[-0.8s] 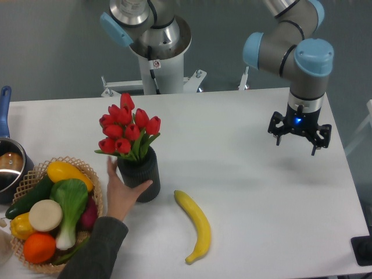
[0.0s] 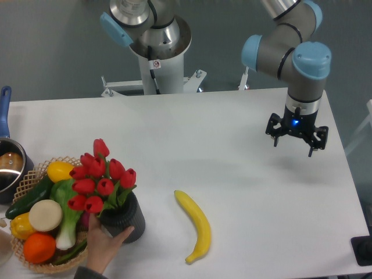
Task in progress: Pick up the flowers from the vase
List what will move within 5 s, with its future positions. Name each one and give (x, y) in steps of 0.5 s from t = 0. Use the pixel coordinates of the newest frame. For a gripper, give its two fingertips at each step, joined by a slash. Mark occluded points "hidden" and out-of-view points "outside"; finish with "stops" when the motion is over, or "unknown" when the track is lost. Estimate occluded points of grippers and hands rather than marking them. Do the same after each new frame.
red tulip bouquet: (103, 182) (105, 181) (107, 180) (107, 180) (107, 180) (107, 180) (105, 179) (104, 167) (103, 151) (110, 126) (160, 119)
gripper: (309, 153)/(277, 144) (296, 163)/(263, 154) (254, 189)/(221, 172) (176, 196)/(149, 169) (144, 198)/(121, 169) (124, 199)/(109, 176) (114, 190)/(114, 190) (113, 179)/(113, 179) (113, 164)/(113, 164) (113, 143)/(113, 143) (156, 126)/(156, 126)

